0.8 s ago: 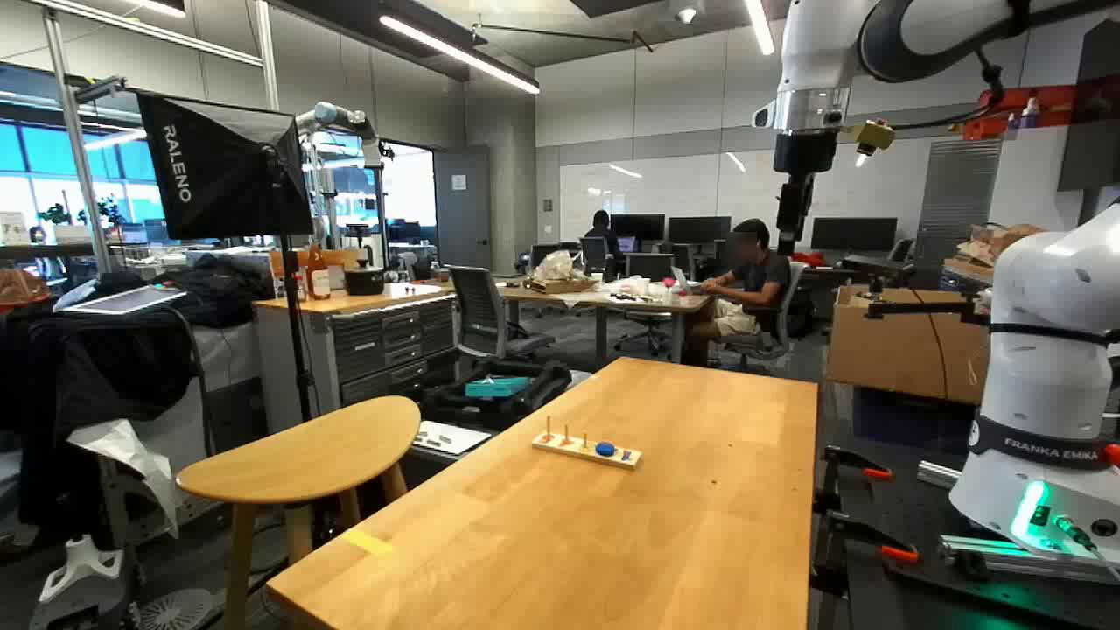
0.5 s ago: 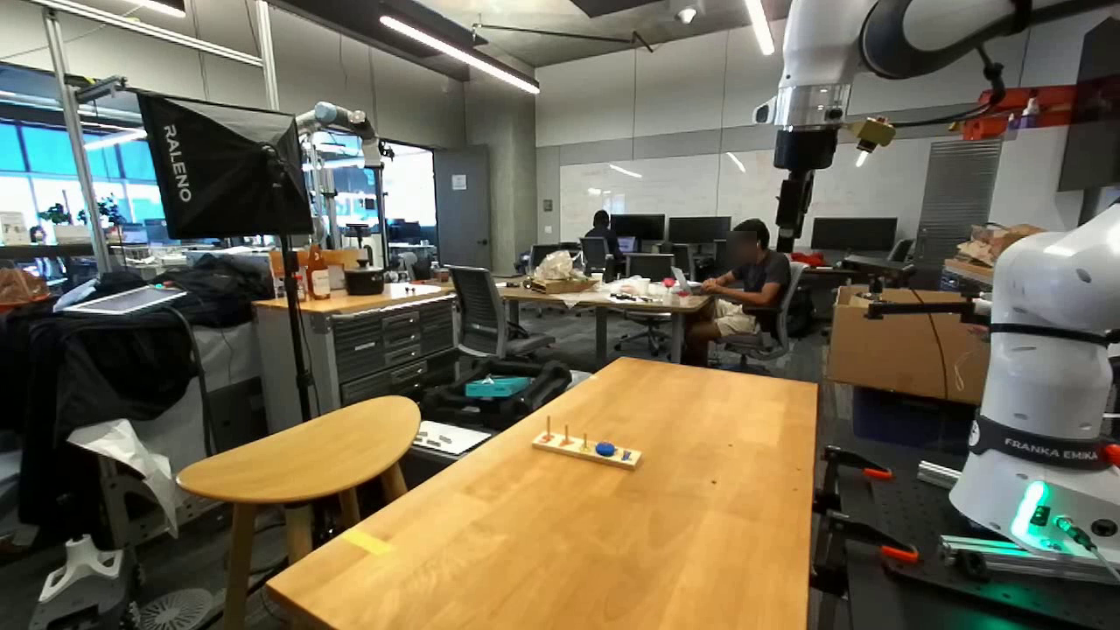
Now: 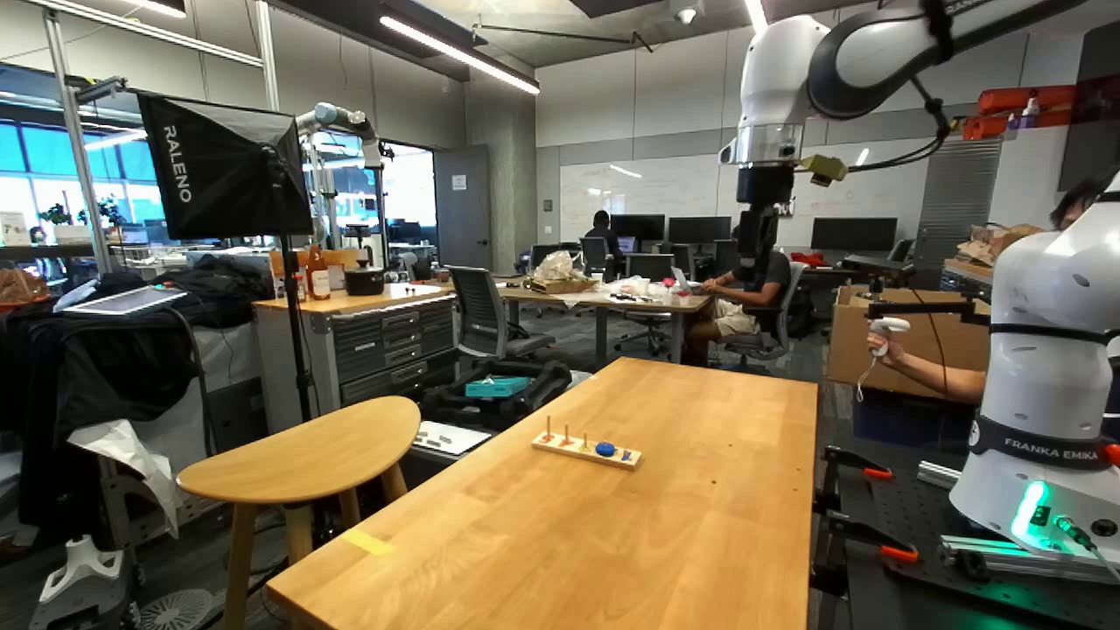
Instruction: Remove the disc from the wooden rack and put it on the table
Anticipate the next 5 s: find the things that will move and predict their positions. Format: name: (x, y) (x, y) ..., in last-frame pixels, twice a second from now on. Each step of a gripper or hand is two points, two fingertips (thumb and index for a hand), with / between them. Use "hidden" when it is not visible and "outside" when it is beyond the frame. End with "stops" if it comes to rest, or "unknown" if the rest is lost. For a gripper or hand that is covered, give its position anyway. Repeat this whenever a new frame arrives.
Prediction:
blue disc: (604, 450) (604, 450) (604, 450) (604, 450) (604, 450) (603, 449) (602, 448) (599, 445) (597, 421) (619, 409) (649, 420)
operator's hand: (879, 331)/(868, 338) (881, 315)/(870, 322) (891, 307)/(879, 314) (865, 310)/(854, 317) (849, 313)/(837, 320) (846, 314)/(834, 321) (845, 315)/(833, 322) (854, 310)/(841, 316) (872, 312)/(860, 319) (881, 333)/(869, 340) (891, 327)/(877, 333)
gripper: (760, 271)/(748, 281) (702, 329)/(681, 337) (696, 343)/(673, 353) (674, 393)/(648, 406) (646, 420)/(617, 435) (626, 432)/(595, 447) (616, 446)/(591, 459) (606, 445)/(592, 452) (603, 428)/(588, 434) (627, 400)/(612, 405) (666, 424)/(652, 431)

